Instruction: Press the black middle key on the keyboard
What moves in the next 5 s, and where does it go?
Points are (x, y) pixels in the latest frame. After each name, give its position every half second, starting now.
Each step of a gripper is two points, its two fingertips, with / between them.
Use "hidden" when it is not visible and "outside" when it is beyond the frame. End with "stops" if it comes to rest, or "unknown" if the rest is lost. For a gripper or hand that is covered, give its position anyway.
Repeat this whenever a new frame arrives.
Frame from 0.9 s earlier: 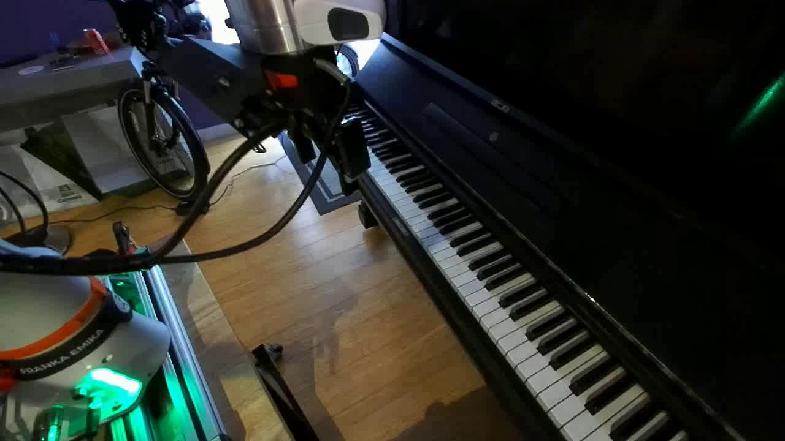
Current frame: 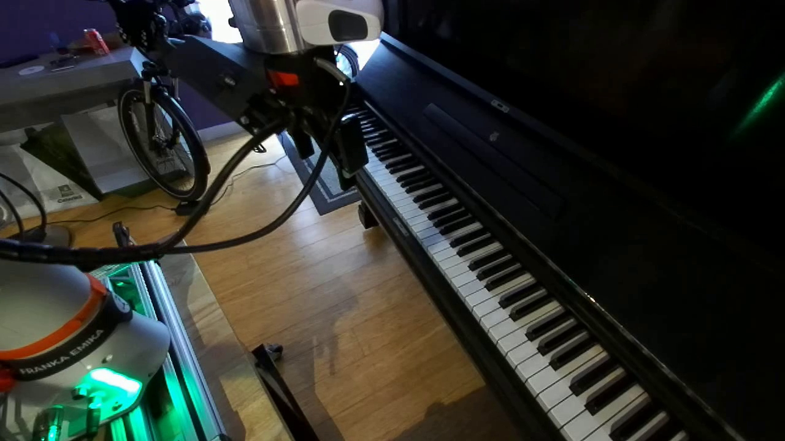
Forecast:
gripper: (349, 187)/(310, 159) (349, 184)/(322, 154) (381, 174)/(369, 159) (393, 171)/(392, 171) (398, 178)/(398, 178) (400, 177)/(400, 177) (406, 184)/(406, 183) (414, 186)/(414, 185) (416, 185)/(416, 185) (417, 187)/(416, 187) (415, 175)/(414, 174)

